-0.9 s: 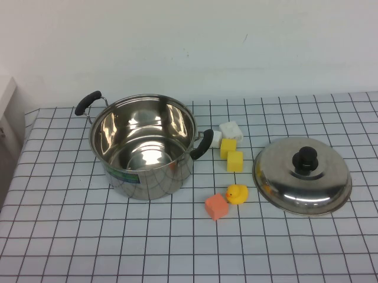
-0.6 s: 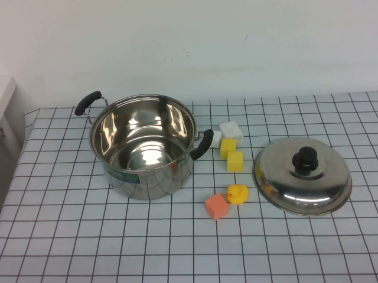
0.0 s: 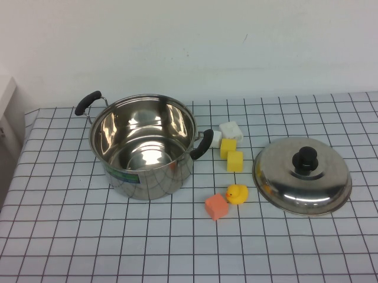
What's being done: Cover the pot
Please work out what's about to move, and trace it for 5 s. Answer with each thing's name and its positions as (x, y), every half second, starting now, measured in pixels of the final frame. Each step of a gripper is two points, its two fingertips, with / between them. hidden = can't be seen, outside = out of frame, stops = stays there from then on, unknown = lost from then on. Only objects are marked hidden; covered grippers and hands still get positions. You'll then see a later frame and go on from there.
robot's right gripper: outside outside outside outside outside outside outside outside (345, 94)/outside (299, 128)/(325, 124) (295, 153)/(320, 149)

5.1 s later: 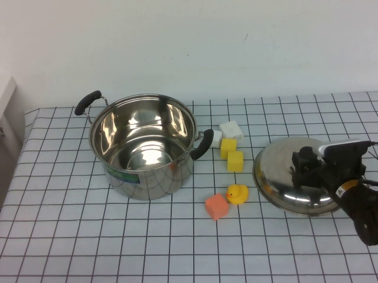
steel pot lid with black knob: (302, 176) (305, 176) (304, 130) (238, 93) (159, 109) (151, 119) (142, 129) stops
robot's right gripper: (295, 156)/(320, 152) (301, 156)/(316, 153) (321, 103)/(341, 99) (218, 58)/(236, 50) (141, 87)/(156, 79) (128, 105)/(143, 97) (129, 107)/(143, 98) (129, 107)/(144, 99) (130, 109)/(144, 101) (127, 105)/(146, 96) (147, 40)/(150, 39)

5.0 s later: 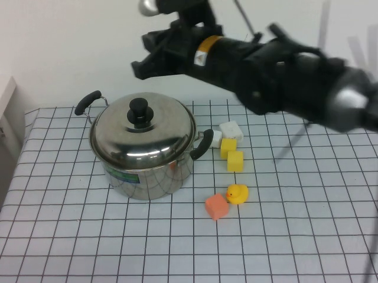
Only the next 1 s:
robot's right gripper: (147, 40)/(150, 39) (247, 83)/(247, 83) (356, 141)/(356, 141)

